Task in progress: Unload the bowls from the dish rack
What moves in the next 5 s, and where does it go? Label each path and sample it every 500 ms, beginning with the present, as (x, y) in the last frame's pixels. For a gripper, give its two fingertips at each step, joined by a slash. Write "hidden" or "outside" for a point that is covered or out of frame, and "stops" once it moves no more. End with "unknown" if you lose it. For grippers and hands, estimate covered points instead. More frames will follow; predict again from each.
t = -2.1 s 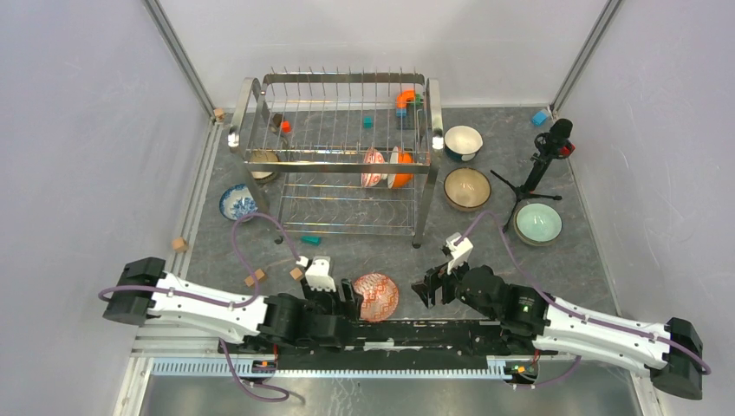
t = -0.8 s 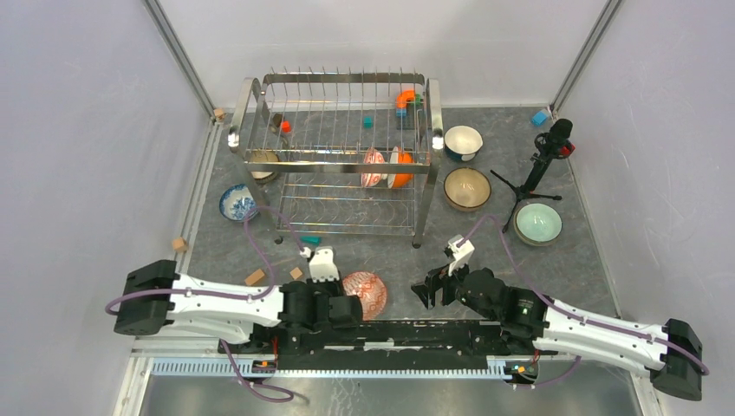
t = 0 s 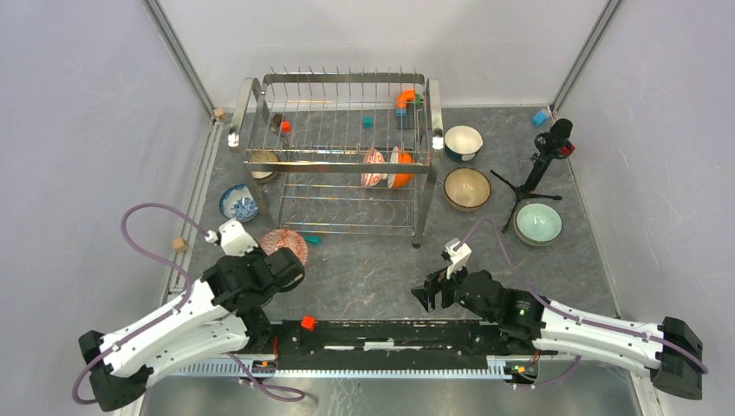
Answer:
red speckled bowl: (284, 249) (250, 239) (231, 240) (232, 248) (234, 252) (233, 253) (233, 253) (233, 253) (233, 253) hidden (233, 253)
robot's left gripper: (261, 261)/(261, 261) (229, 256)/(229, 256) (216, 263)/(216, 263) (222, 271)/(222, 271) (226, 275)/(228, 266) (220, 271)/(229, 239) (263, 253)/(287, 233) (298, 254)/(319, 244) (339, 227)/(363, 231) (353, 188)/(375, 192) (358, 174)/(379, 177)
robot's right gripper: (412, 290)/(433, 274) (410, 290)/(430, 274) (407, 293)/(426, 276) (407, 294)/(425, 277) (408, 293)/(426, 276) (411, 293)/(430, 276) (413, 292)/(433, 276) (417, 270)/(440, 256) stops

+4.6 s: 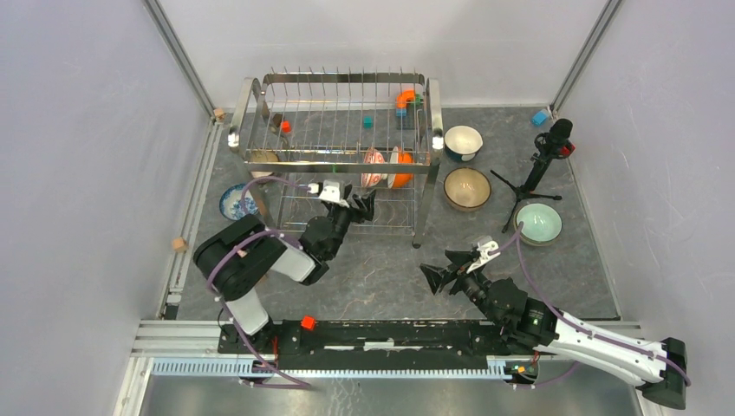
red and white floral bowl: (373, 168) (373, 168) (374, 168) (374, 167) (373, 168) (370, 171) (370, 178) (372, 193) (375, 210) (378, 237) (381, 268)
robot's left gripper: (353, 184)/(375, 189) (358, 173)/(378, 176) (368, 168)/(381, 170) (379, 164)/(382, 165) (377, 168)/(380, 169) (381, 168)/(383, 168) (375, 172)/(377, 172) (376, 193)/(377, 194) (380, 207)/(381, 208) (383, 235)/(384, 236) (399, 278)/(400, 279)
robot's right gripper: (421, 264)/(443, 252) (421, 265)/(443, 252) (422, 265)/(444, 253) (424, 265)/(446, 253) (424, 265)/(447, 253) (423, 261)/(447, 248) (419, 258)/(444, 243) (416, 253)/(443, 239) (415, 236)/(442, 224) (423, 240)/(450, 225) (434, 250)/(460, 234)

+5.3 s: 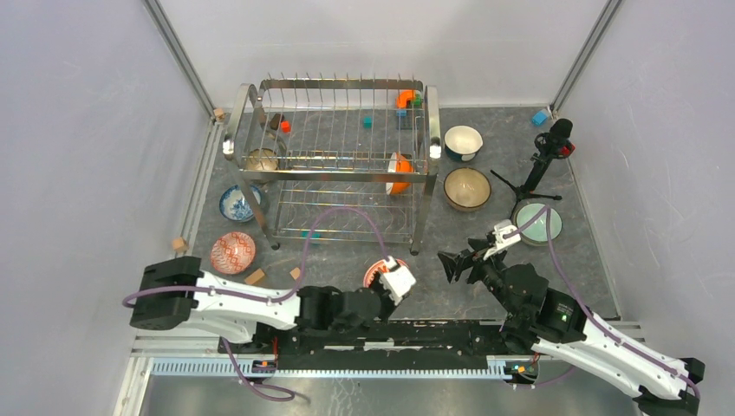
red and white floral bowl: (385, 278) (429, 284) (455, 282) (463, 269) (464, 270) (465, 270) (465, 270) (465, 270) (465, 270) (465, 270) (462, 259)
robot's left gripper: (407, 290)/(408, 292) (450, 304)/(451, 306) (472, 300)/(473, 302) (480, 288)/(480, 290) (477, 279)/(481, 292) (465, 275)/(479, 309) (425, 282)/(448, 314) (373, 279)/(403, 296) (368, 284)/(400, 297) stops
robot's right gripper: (439, 252)/(466, 240) (463, 240)/(491, 239) (475, 237)/(503, 240) (478, 236)/(506, 239) (480, 237)/(507, 240) (478, 237)/(505, 240) (469, 238)/(497, 239) (466, 249)/(496, 252) (472, 262)/(494, 267) (475, 271)/(484, 273) (480, 256)/(481, 256)

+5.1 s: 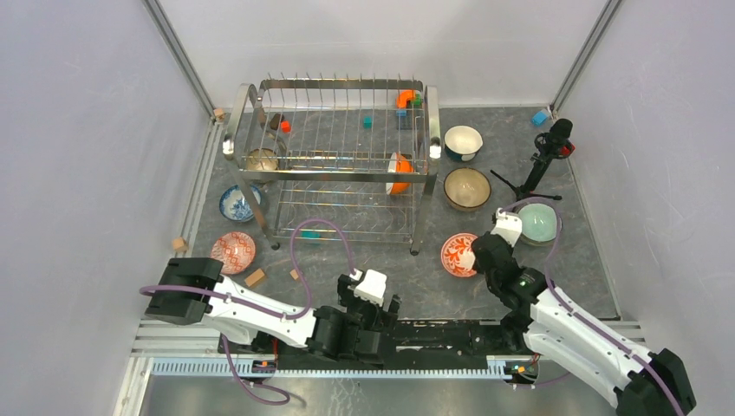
robot's left gripper: (363, 281)/(395, 294) (362, 277)/(395, 288) (363, 271)/(396, 280) (353, 239)/(383, 243) (374, 202)/(403, 208) (383, 180)/(409, 183) (388, 182)/(408, 185) (398, 177)/(405, 178) (401, 177)/(405, 178) stops
robot's right gripper: (482, 252)/(483, 252) (481, 245)/(482, 245) (470, 249)/(490, 252) (463, 232)/(488, 232) (447, 233)/(468, 227) (441, 238)/(459, 229) (436, 243)/(453, 232) (434, 245)/(450, 233) (432, 246)/(450, 232) (429, 245)/(446, 223) (413, 247)/(428, 226)

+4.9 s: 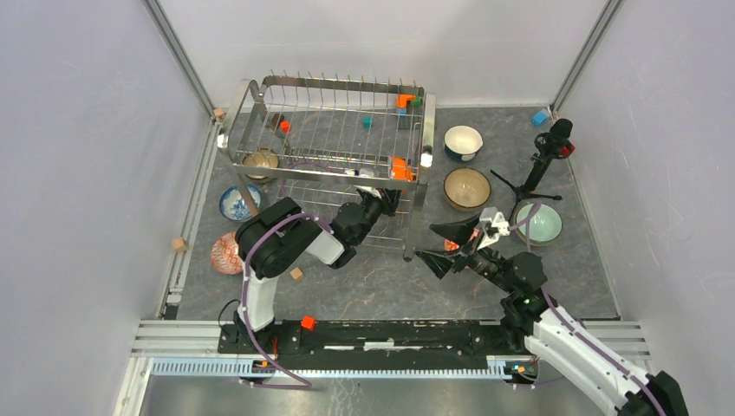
orange bowl with white interior: (400, 172) (398, 176) (396, 176) (387, 183) (380, 182) (379, 182) (379, 182) (379, 182) (383, 182) (381, 188) (378, 198)
robot's left gripper: (401, 182)/(405, 184) (399, 187)/(403, 188) (396, 186)/(400, 188) (400, 178)/(400, 178) (390, 178)/(393, 178) (375, 193)/(391, 193) (369, 202)/(385, 188) (365, 202)/(378, 186) (370, 194)/(373, 191) (369, 201)/(370, 200) (366, 209)/(366, 209)
robot's right gripper: (415, 248)/(430, 225) (408, 228)/(421, 216) (404, 222)/(410, 216) (411, 208)/(417, 204) (413, 206)/(420, 202) (413, 208)/(426, 202) stops

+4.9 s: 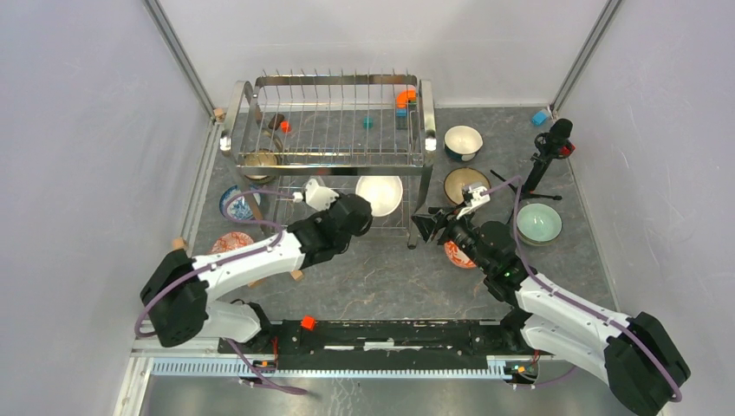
orange bowl with white interior: (379, 193) (372, 236) (375, 273) (382, 284) (386, 286) (389, 287) (393, 288) (396, 291) (396, 291) (395, 288) (393, 285)
robot's left gripper: (366, 204)/(367, 204) (354, 244)/(355, 244) (354, 271)/(354, 271) (361, 278)/(362, 278) (365, 281)/(366, 281) (371, 283)/(372, 283) (373, 283)/(373, 283) (372, 284)/(374, 285) (360, 284)/(381, 286) (343, 282)/(370, 282) (340, 283)/(365, 283)
robot's right gripper: (414, 214)/(429, 207) (416, 225)/(438, 213) (427, 247)/(448, 232) (426, 267)/(443, 254) (420, 277)/(436, 266) (410, 287)/(425, 274) (409, 282)/(416, 276) (410, 279)/(411, 278) (412, 277)/(412, 277) (410, 271)/(411, 270) (407, 273)/(416, 267)

